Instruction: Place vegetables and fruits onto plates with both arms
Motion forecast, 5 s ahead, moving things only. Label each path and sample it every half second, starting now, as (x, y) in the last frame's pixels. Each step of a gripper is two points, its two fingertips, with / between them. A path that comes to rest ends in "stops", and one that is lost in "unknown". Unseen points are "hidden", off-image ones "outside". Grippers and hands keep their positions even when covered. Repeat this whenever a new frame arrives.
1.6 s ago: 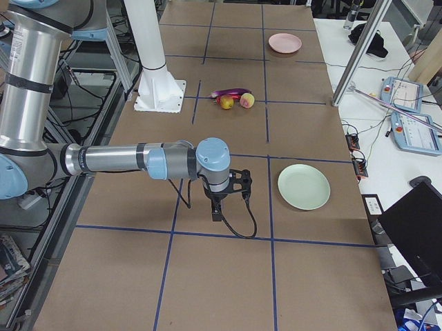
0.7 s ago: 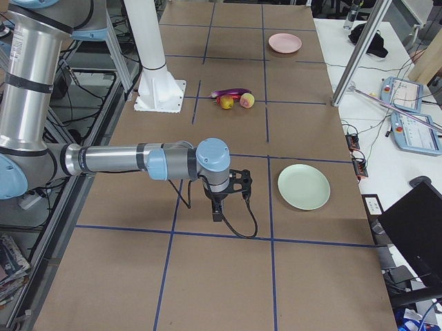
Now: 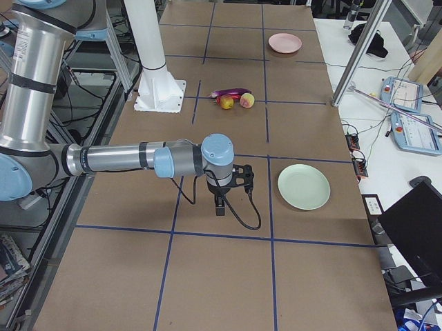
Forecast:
pale yellow-pink peach: (247, 101) hidden hidden (247, 101) (247, 101) (247, 101) (247, 101) (252, 102) (265, 108) (278, 122) (287, 156)
robot's left gripper: outside outside outside outside outside outside outside outside outside (249, 4)/(246, 8) (250, 26)/(249, 29)
robot's right gripper: (220, 188)/(221, 211) (227, 172)/(227, 194) (240, 137)/(239, 156) (244, 100)/(240, 115) (252, 86)/(246, 98) (258, 87)/(250, 98) (254, 93)/(246, 102) (250, 96)/(242, 104) (258, 95)/(252, 102) (281, 117)/(277, 126) (288, 155)/(287, 164)

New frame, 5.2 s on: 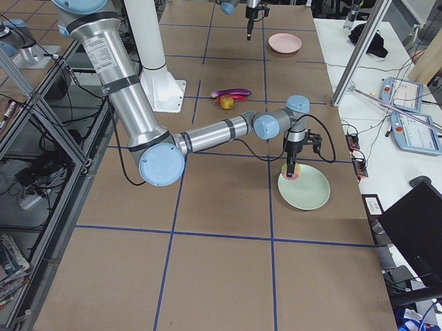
purple eggplant: (231, 92) (231, 92) (231, 92) (232, 91) (242, 82) (252, 72) (262, 62) (276, 49) (290, 37) (294, 34) (293, 37)
robot's left gripper: (248, 37)/(247, 41) (235, 64)/(234, 69) (218, 78)/(217, 86) (214, 85)/(212, 94) (215, 89)/(213, 98) (225, 88)/(225, 92) (250, 61)/(251, 63) (272, 37)/(272, 40) (282, 31)/(282, 34) (282, 30)/(283, 38) (282, 31)/(283, 39)
robot's right gripper: (289, 166)/(289, 176) (288, 175)/(288, 186) (291, 158)/(291, 174) (291, 151)/(291, 168) (290, 152)/(290, 169) (290, 153)/(289, 170) (287, 143)/(286, 160) (265, 110)/(260, 125) (244, 95)/(239, 109) (239, 89)/(232, 102) (239, 90)/(231, 102)

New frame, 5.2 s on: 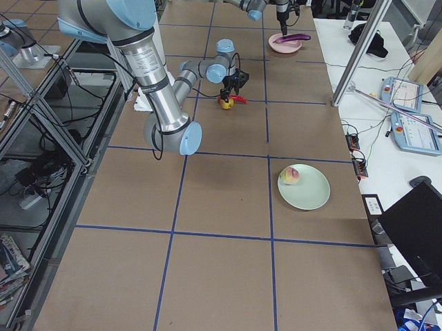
red-yellow pomegranate: (227, 102) (237, 103) (248, 104) (260, 108) (294, 137) (301, 158) (306, 179) (311, 199) stops
red chili pepper: (231, 99) (231, 99) (231, 99) (231, 99) (231, 99) (231, 99) (231, 99) (232, 98) (251, 78) (269, 58) (285, 41)
robot's left gripper: (281, 31)/(283, 39) (279, 33)/(282, 39) (262, 49)/(266, 54) (241, 69)/(244, 74) (234, 79)/(234, 87) (234, 86)/(233, 95) (233, 90)/(232, 99) (232, 96)/(232, 100) (239, 91)/(239, 93) (269, 58)/(270, 60) (285, 39)/(286, 41)
robot's right gripper: (236, 92)/(228, 102) (229, 95)/(221, 104) (232, 97)/(225, 104) (260, 101)/(253, 109) (293, 131)/(288, 140) (318, 165)/(313, 175) (317, 183)/(312, 193) (311, 184)/(306, 195) (311, 166)/(308, 179) (295, 137)/(293, 152) (283, 126)/(281, 142)

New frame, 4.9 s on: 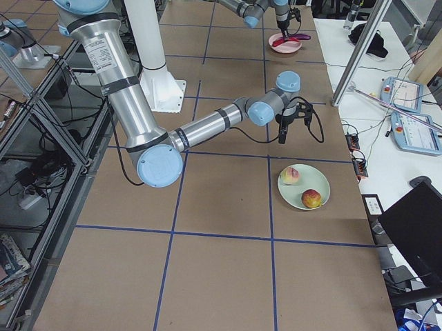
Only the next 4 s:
robot's left gripper: (284, 40)/(284, 42) (288, 38)/(289, 40) (285, 33)/(288, 40) (275, 17)/(273, 24) outside/(266, 2) outside outside outside outside
robot's right gripper: (284, 126)/(282, 143) (280, 124)/(278, 140) (279, 122)/(276, 138) (279, 140)/(279, 158) (262, 168)/(265, 188) (247, 176)/(250, 198) (240, 182)/(241, 204) (232, 189)/(233, 212) (231, 189)/(232, 212)

